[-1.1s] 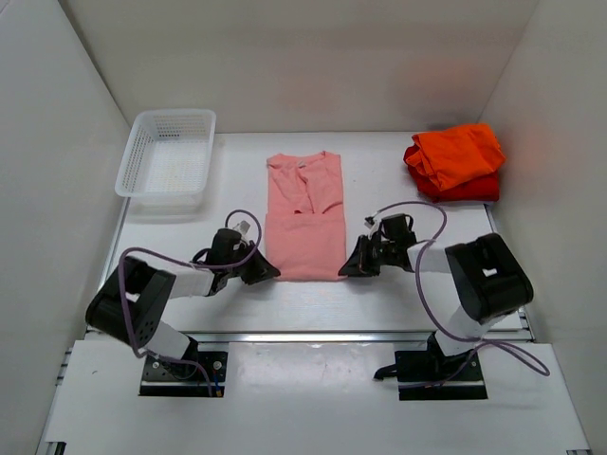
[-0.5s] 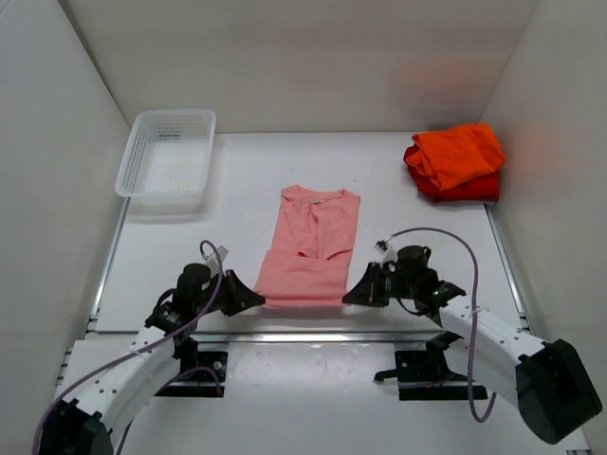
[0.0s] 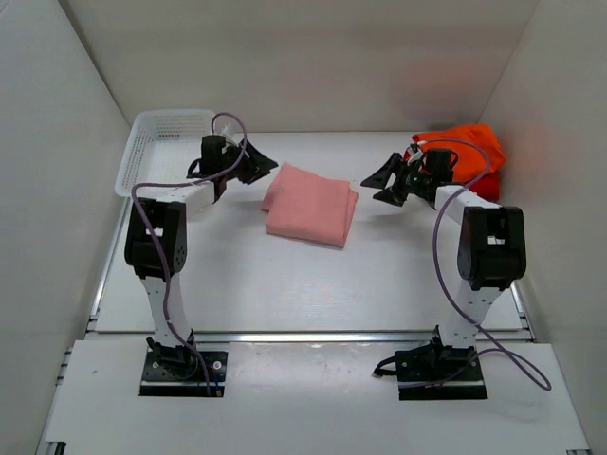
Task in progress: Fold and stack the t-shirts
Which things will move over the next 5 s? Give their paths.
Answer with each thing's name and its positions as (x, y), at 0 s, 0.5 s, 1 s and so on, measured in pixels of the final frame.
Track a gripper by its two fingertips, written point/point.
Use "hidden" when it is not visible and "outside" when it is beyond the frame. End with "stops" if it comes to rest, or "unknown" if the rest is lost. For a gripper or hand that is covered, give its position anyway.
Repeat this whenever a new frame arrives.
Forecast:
pink t-shirt: (310, 205) (310, 205) (310, 205) (310, 205) (311, 209) (311, 213) (324, 203) (364, 180) (425, 153) (463, 138) (465, 139)
robot's left gripper: (270, 171)/(277, 165) (269, 211)/(276, 202) (262, 193)/(271, 185) (266, 191)/(273, 184) (271, 193)/(278, 187) (283, 209)/(288, 204) (259, 194)/(265, 187) (261, 200)/(266, 193) (260, 200)/(266, 193) (261, 210)/(268, 201) (265, 219)/(278, 207)
robot's right gripper: (361, 184)/(372, 196) (346, 207)/(363, 221) (348, 207)/(362, 219) (349, 204)/(360, 212) (346, 198)/(365, 212) (328, 208)/(333, 212) (335, 203)/(338, 204) (374, 170)/(378, 169) (466, 123)/(470, 123) (472, 140)/(506, 142) (454, 126)/(485, 127)

